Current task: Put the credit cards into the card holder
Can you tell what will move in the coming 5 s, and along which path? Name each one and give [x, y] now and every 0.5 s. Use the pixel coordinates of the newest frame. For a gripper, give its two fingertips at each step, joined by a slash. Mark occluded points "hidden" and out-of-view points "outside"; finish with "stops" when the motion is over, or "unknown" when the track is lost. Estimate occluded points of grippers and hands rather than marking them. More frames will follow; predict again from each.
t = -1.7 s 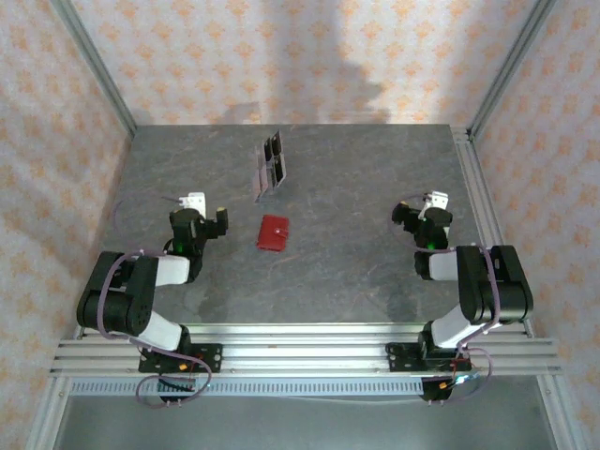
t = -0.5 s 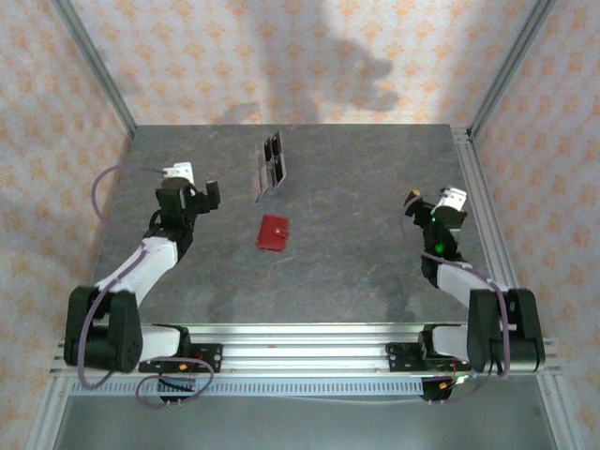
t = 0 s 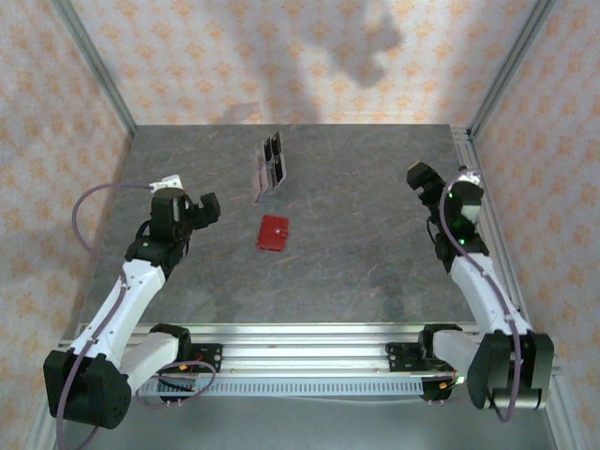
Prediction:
clear acrylic card stand with cards: [270, 169] [270, 169] [270, 169] [270, 169] [270, 169] [269, 169] [268, 169] [282, 168] [306, 166] [341, 170] [359, 174]
pale pink credit card: [263, 180] [263, 180] [263, 180] [263, 180] [263, 180] [263, 180] [263, 180] [277, 178] [301, 176] [337, 181] [355, 184]
robot's left gripper: [174, 208]/[208, 198] [200, 199]/[231, 187] [225, 180]/[252, 165] [229, 179]/[255, 164] [229, 179]/[255, 164] [229, 182]/[255, 167] [229, 182]/[255, 168] [230, 183]/[256, 168] [231, 183]/[257, 168] [234, 183]/[260, 169] [238, 184]/[264, 171]
robot's right gripper: [417, 167]/[435, 185] [337, 185]/[356, 198] [292, 170]/[310, 178] [277, 168]/[292, 171] [279, 171]/[291, 173] [278, 172]/[282, 173] [280, 172]/[281, 172] [287, 170]/[289, 170] [317, 167]/[319, 167] [356, 175]/[357, 175] [378, 176]/[379, 176]

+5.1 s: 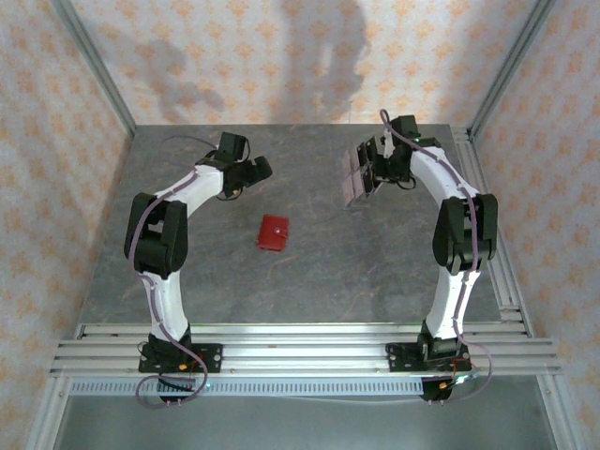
red card holder wallet: [273, 233] [273, 233] [273, 233] [273, 233] [273, 233] [273, 233] [274, 233] [274, 234] [274, 236] [276, 240] [283, 244]
robot's left gripper: [238, 185]/[265, 172] [239, 185]/[265, 172] [236, 192]/[263, 179] [209, 217]/[237, 200] [197, 221]/[223, 201] [198, 221]/[224, 202] [200, 221]/[225, 202] [200, 221]/[225, 202] [200, 221]/[225, 202] [200, 221]/[226, 202] [211, 224]/[238, 207]
robot's right gripper: [377, 177]/[378, 177] [370, 174]/[385, 176] [375, 148]/[394, 153] [297, 200]/[316, 203] [272, 215]/[287, 218] [270, 225]/[285, 226] [275, 231]/[287, 231] [275, 231]/[288, 231] [277, 233]/[284, 233] [283, 235]/[283, 235] [286, 237]/[290, 236]

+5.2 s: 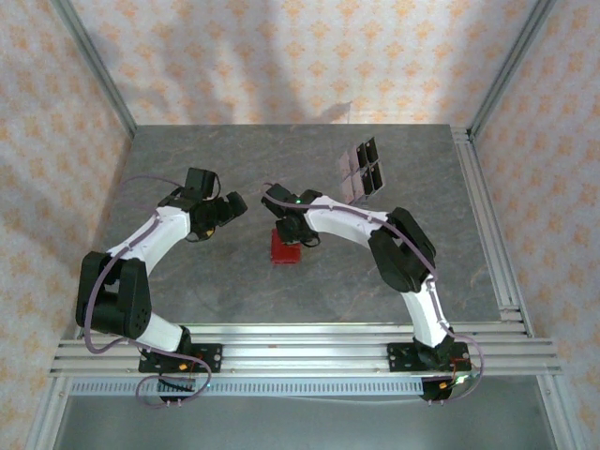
robot's left gripper: [213, 226]/[240, 209] [211, 228]/[237, 209] [211, 228]/[237, 209] [211, 227]/[237, 209] [211, 227]/[237, 209] [231, 226]/[256, 211] [251, 235]/[271, 223] [262, 228]/[277, 219] [272, 222]/[272, 222] stops
robot's right gripper: [291, 238]/[299, 237] [283, 236]/[296, 236] [287, 241]/[296, 240] [286, 241]/[298, 241] [291, 241]/[291, 241] [290, 239]/[290, 239] [294, 237]/[294, 237] [288, 229]/[288, 229] [290, 228]/[290, 228] [306, 220]/[309, 221] [281, 229]/[292, 231]

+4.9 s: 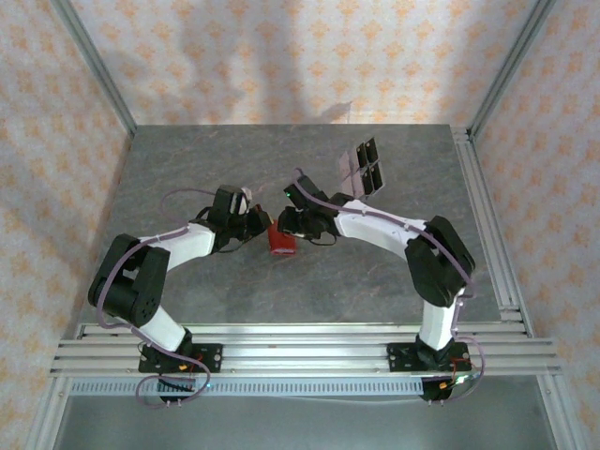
red card holder wallet: [282, 237] [282, 238] [284, 240] [286, 241] [288, 242] [286, 246] [284, 252] stops
robot's left gripper: [270, 222]/[270, 222] [270, 223]/[270, 223] [272, 224]/[272, 224] [267, 224]/[274, 220] [257, 226]/[274, 216] [256, 229]/[271, 221] [252, 244]/[263, 239] [254, 247]/[264, 243] [245, 251]/[259, 245] [254, 237]/[271, 231] [273, 246]/[289, 241]
robot's right gripper: [283, 227]/[294, 230] [284, 233]/[292, 234] [291, 233]/[291, 233] [306, 228]/[306, 228] [298, 223]/[298, 223] [294, 222]/[294, 222] [323, 248]/[326, 248] [312, 233]/[324, 236] [294, 259]/[302, 261] [296, 257]/[303, 260] [300, 258]/[306, 260]

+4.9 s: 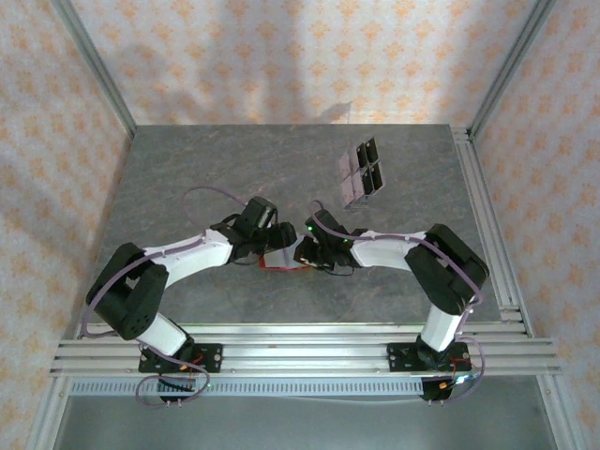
robot's left gripper: [275, 241]/[292, 235] [267, 253]/[284, 248] [261, 242]/[280, 240] [249, 227]/[273, 224] [230, 234]/[263, 228] [230, 235]/[262, 229] stops
robot's right gripper: [298, 257]/[304, 260] [304, 258]/[311, 260] [305, 243]/[311, 246] [333, 161]/[347, 165] [344, 177]/[355, 177] [356, 181]/[363, 181] [357, 185]/[361, 185] [358, 182]/[361, 182] stops

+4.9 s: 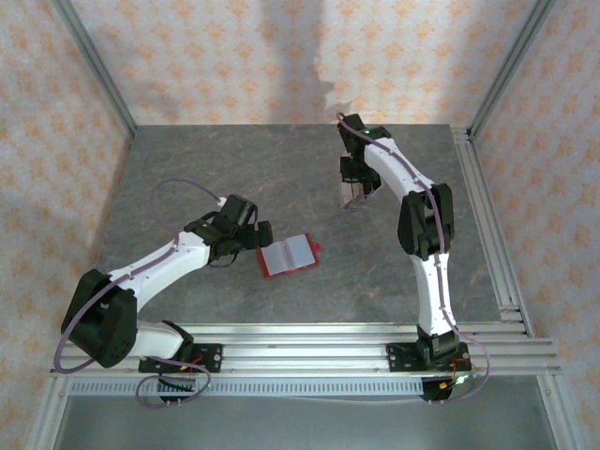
pale pink credit card: [356, 185] [356, 183] [356, 178] [346, 176] [324, 201] [314, 214] [305, 227] [298, 237] [292, 243] [287, 246] [284, 247]
robot's left gripper: [232, 238]/[264, 233] [232, 239]/[265, 234] [232, 239]/[265, 233] [230, 242]/[263, 237] [237, 254]/[271, 257] [232, 255]/[265, 262] [225, 248]/[257, 255] [232, 243]/[265, 248] [226, 251]/[259, 256] stops
robot's right gripper: [354, 180]/[358, 181] [355, 181]/[355, 181] [356, 177]/[356, 177] [352, 156]/[352, 156] [325, 205]/[325, 205] [313, 232]/[313, 232] [309, 237]/[309, 237] [302, 235]/[302, 235] [293, 241]/[293, 241] [290, 241]/[290, 241] [287, 242]/[287, 242]

